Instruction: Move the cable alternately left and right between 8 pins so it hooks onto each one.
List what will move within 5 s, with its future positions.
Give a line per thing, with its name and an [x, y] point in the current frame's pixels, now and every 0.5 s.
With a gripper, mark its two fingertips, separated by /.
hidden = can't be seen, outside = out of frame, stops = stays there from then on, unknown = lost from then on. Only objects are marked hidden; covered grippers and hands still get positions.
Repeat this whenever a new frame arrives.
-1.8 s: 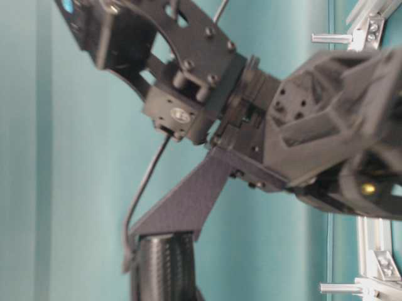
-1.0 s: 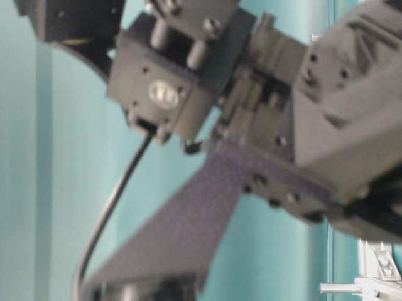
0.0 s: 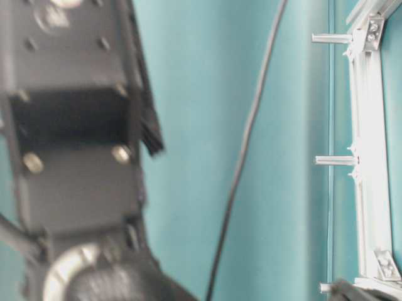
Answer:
white cable: hidden hidden hidden hidden [392, 252] [382, 267] [369, 286] [361, 297] hidden [336, 292] [337, 277]
robot's right gripper: outside outside outside outside [393, 275]/[386, 256] [360, 276]/[355, 261] outside/[350, 296] outside outside outside/[301, 290] [315, 278]/[311, 266]

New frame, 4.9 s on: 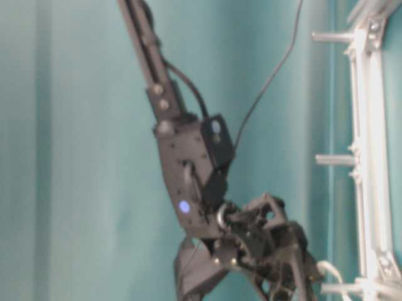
white cable: [337, 277] [339, 277] [332, 266] [338, 279] [338, 263] [333, 226] [347, 194] [346, 176] [343, 159] [323, 167] [327, 161]
robot's right gripper: [317, 279]/[312, 267] [317, 278]/[312, 265] [310, 249]/[306, 236] [312, 284]/[309, 270] [329, 269]/[325, 255] [312, 175]/[309, 163] [332, 114]/[328, 103] [326, 72]/[321, 62] [290, 47]/[281, 41] [266, 33]/[256, 28] [282, 35]/[272, 31]

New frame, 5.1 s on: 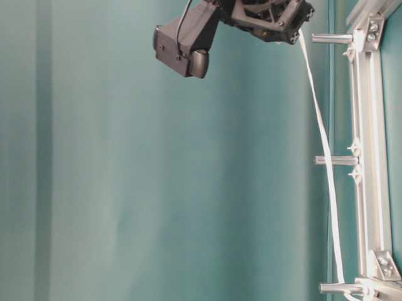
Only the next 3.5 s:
white cable: [328, 160] [344, 160] [342, 152] [343, 151] [347, 152] [350, 153] stops
robot's right gripper: [284, 37]/[274, 33] [304, 39]/[295, 34] [314, 19]/[307, 11] [326, 16]/[325, 3] [343, 15]/[344, 0] [351, 12]/outside [352, 19]/outside [281, 18]/outside

